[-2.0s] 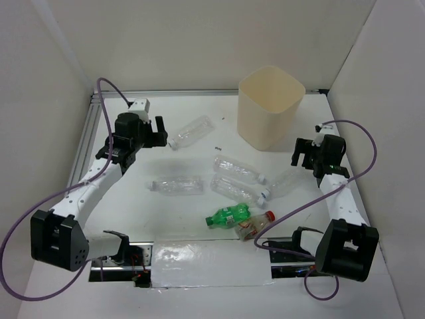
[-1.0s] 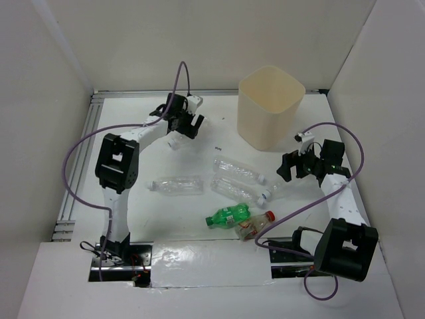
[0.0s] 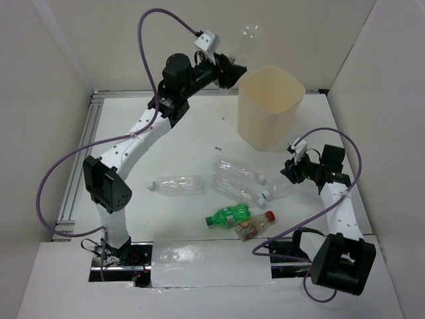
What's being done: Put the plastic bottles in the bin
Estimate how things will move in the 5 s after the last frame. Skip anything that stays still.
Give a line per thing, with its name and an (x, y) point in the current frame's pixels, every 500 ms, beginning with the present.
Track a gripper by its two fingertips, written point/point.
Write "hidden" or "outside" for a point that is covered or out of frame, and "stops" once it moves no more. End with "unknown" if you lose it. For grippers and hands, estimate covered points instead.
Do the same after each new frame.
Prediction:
clear plastic bottle: (238, 55) (265, 63) (275, 100) (268, 107) stops
clear bottle with blue cap: (282, 184) (282, 184) (282, 184) (283, 185) (285, 181) (269, 139) (266, 119) (265, 103) (267, 108) stops
clear plastic bottle: (176, 185) (176, 185) (176, 185) (176, 185) (176, 185) (176, 185) (176, 183) (175, 181) (171, 176) (198, 115) (233, 69)
robot's left gripper: (235, 59)/(246, 67) (265, 66)/(275, 70) (260, 66)/(278, 73) (210, 102)/(229, 115) (169, 169)/(190, 167) (174, 173)/(190, 156) (167, 194)/(178, 174) (171, 189)/(183, 171) (176, 184)/(186, 172) (196, 129)/(204, 125) (243, 72)/(251, 72)
robot's right gripper: (281, 171)/(286, 165) (279, 177)/(287, 168) (278, 183)/(290, 166) (286, 194)/(285, 173) (284, 191)/(281, 180) (262, 145)/(263, 129) (249, 74)/(255, 57) (254, 82)/(266, 65) (258, 80)/(269, 62) (282, 82)/(283, 81) (289, 115)/(289, 115)

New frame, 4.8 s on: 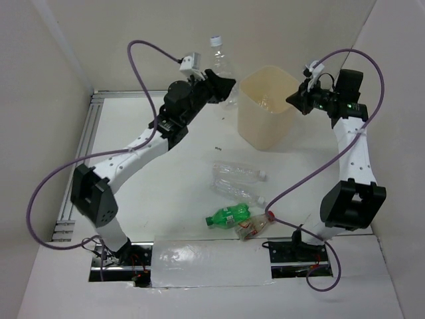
clear plastic bottle: (224, 74) (248, 61) (260, 84) (267, 100) stops
clear plastic bottle: (239, 173) (239, 173) (239, 173) (239, 173) (238, 171) (233, 146) (244, 79) (267, 98) (271, 101) stops
clear plastic bottle: (237, 191) (237, 191) (237, 191) (237, 191) (237, 191) (237, 191) (237, 191) (238, 191) (240, 190) (240, 187) (241, 182)
green plastic bottle: (228, 216) (228, 216) (228, 216) (228, 216) (228, 216) (228, 216) (228, 216) (228, 216) (231, 215) (245, 168) (261, 99)
robot's left gripper: (225, 81)/(234, 80) (251, 66)/(258, 66) (254, 68)/(268, 68) (235, 73)/(254, 76) (174, 152)/(194, 157) (187, 184)/(204, 195) (211, 191)/(223, 207) (217, 200)/(227, 219) (228, 207)/(235, 224) (228, 196)/(235, 211) (257, 79)/(271, 88)
robot's right gripper: (287, 99)/(287, 99) (287, 131)/(288, 130) (275, 154)/(285, 135) (245, 170)/(246, 148) (237, 177)/(240, 159) (228, 165)/(228, 151) (235, 90)/(242, 76) (253, 89)/(266, 77) (277, 94)/(291, 83) (282, 125)/(286, 119) (278, 169)/(279, 164)

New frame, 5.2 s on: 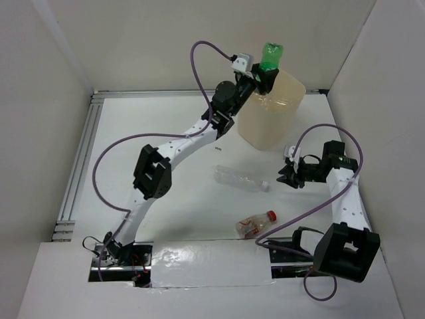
clear plastic bottle: (241, 179) (243, 172) (244, 166) (234, 161) (226, 108) (256, 79) (269, 82) (280, 83) stops
green plastic bottle: (268, 66) (259, 93) stops
red-capped labelled bottle: (256, 225) (256, 225) (256, 225) (256, 225) (256, 225) (256, 225) (256, 225) (256, 224) (251, 213) (243, 198) (249, 139)
robot's left gripper: (263, 64)/(277, 69) (259, 74)/(279, 79) (190, 132)/(210, 143) (191, 191)/(207, 206) (209, 197)/(223, 215) (224, 195)/(237, 214) (232, 191)/(244, 211) (254, 202)/(259, 224) (256, 215)/(257, 227) (242, 189)/(246, 199) (246, 124)/(253, 133)
robot's right gripper: (276, 179)/(278, 173) (272, 192)/(276, 170) (253, 181)/(254, 160) (242, 172)/(242, 158) (235, 126)/(238, 106) (266, 95)/(276, 83) (271, 89)/(285, 75) (301, 88)/(318, 75) (300, 108)/(315, 98) (308, 107)/(319, 99) (307, 111)/(318, 102)

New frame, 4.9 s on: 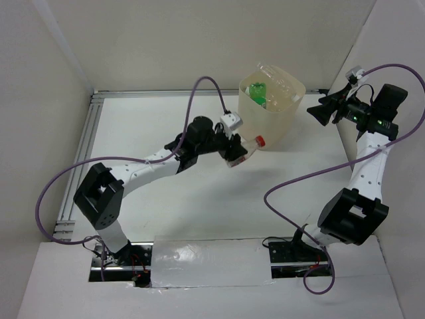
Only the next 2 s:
red-capped labelled bottle: (244, 152) (271, 83) (283, 78) (284, 90) (287, 100)
robot's left gripper: (241, 143)/(247, 151) (262, 74)/(270, 82) (275, 70)/(285, 75) (272, 76)/(286, 84) (257, 90)/(276, 103)
robot's right gripper: (308, 109)/(319, 99) (296, 139)/(306, 130) (286, 174)/(294, 162) (285, 177)/(293, 163) (286, 175)/(297, 164)

